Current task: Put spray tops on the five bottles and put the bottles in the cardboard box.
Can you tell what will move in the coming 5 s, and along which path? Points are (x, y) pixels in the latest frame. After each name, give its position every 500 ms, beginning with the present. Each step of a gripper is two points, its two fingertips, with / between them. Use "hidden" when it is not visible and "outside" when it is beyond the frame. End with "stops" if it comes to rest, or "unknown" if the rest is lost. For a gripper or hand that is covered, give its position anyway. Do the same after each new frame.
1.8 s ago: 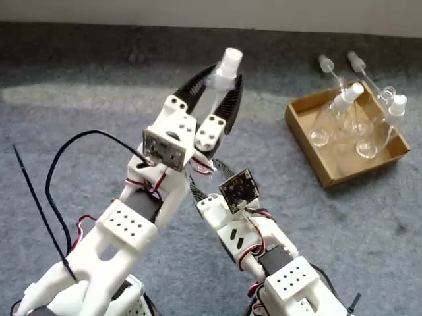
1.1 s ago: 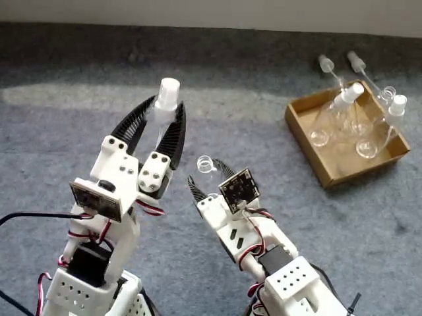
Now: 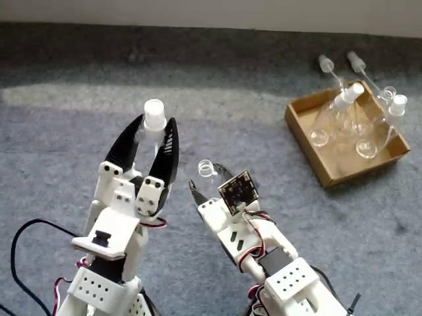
white spray top with tube: (155, 125) (161, 119) (140, 111) (133, 134) (131, 152) (133, 165) (135, 175) (139, 178) (146, 182) stops
left gripper: (143, 115)/(173, 118) (149, 107)/(179, 113) (131, 101)/(154, 103) (124, 125)/(145, 126) (122, 145)/(142, 146) (125, 159)/(144, 161) (128, 171)/(145, 173) (131, 171)/(150, 174) (133, 172)/(163, 176) (132, 177)/(162, 182) (130, 183)/(161, 188)

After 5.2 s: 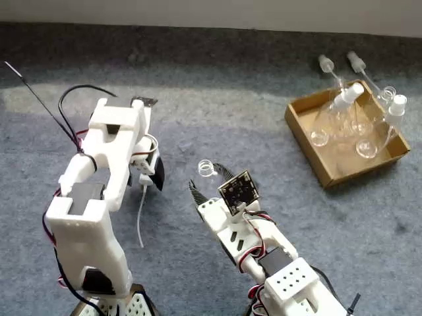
white spray top with tube: (146, 182) (146, 182) (138, 178) (144, 152) (151, 125) (167, 97) (188, 100) (189, 103) (195, 138) (199, 150) (202, 158)
left gripper: (130, 185)/(161, 190) (131, 173)/(159, 176) (131, 169)/(148, 172) (136, 139)/(156, 141) (140, 109)/(163, 110) (146, 84)/(177, 80) (173, 84)/(200, 86) (176, 85)/(201, 88) (183, 125)/(207, 129) (188, 139)/(210, 144) (192, 147)/(213, 154)

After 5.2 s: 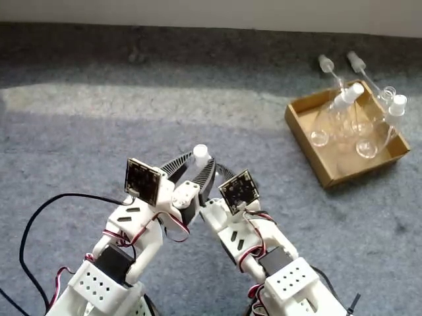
white spray top with tube: (203, 162) (205, 163) (205, 164) (205, 164) (204, 161) (204, 160) (205, 159) (219, 153) (248, 122) (345, 89) (392, 83)
clear plastic bottle: (211, 184) (211, 184) (211, 184) (212, 184) (212, 184) (212, 184) (213, 184) (226, 178) (249, 150) (334, 124) (373, 118)
left gripper: (193, 151)/(214, 158) (195, 152)/(216, 160) (194, 156)/(216, 163) (193, 159)/(216, 167) (190, 158)/(218, 169) (179, 160)/(210, 171) (150, 161)/(162, 165) (91, 174)/(103, 173) (94, 190)/(109, 190) (115, 206)/(126, 206) (121, 221)/(131, 223)
right gripper: (191, 180)/(215, 163) (191, 180)/(215, 163) (192, 180)/(215, 163) (192, 180)/(216, 163) (192, 180)/(215, 163) (191, 180)/(215, 163) (193, 179)/(216, 163) (204, 172)/(229, 158) (231, 144)/(261, 137) (315, 102)/(355, 103) (358, 89)/(401, 98)

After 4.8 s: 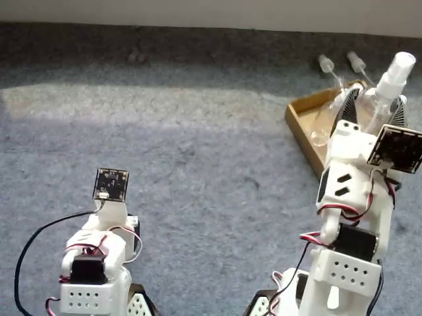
white spray top with tube: (390, 85) (394, 79) (378, 97) (373, 104) (368, 112) (364, 118) (366, 122) stops
clear plastic bottle: (373, 121) (374, 114) (360, 126) (356, 131) (352, 137) (349, 141) stops
right gripper: (356, 89)/(402, 98) (362, 89)/(399, 99) (349, 107)/(382, 114) (347, 112)/(378, 119) (344, 117)/(374, 124) (342, 121)/(371, 129) (341, 129)/(374, 140) (339, 133)/(373, 143) (343, 130)/(377, 139) (348, 129)/(382, 137) (327, 135)/(360, 139)

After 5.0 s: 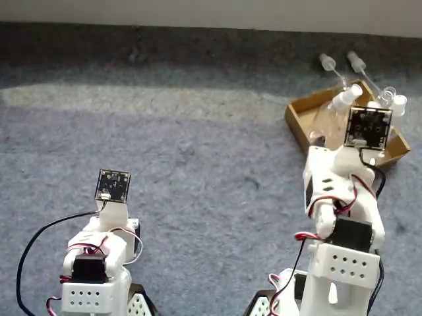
right gripper: (323, 136)/(356, 139) (305, 153)/(325, 155) (286, 170)/(293, 170) (281, 175)/(286, 175) (293, 179)/(298, 180) (284, 191)/(290, 192) (279, 209)/(285, 209) (275, 221)/(282, 221) stops

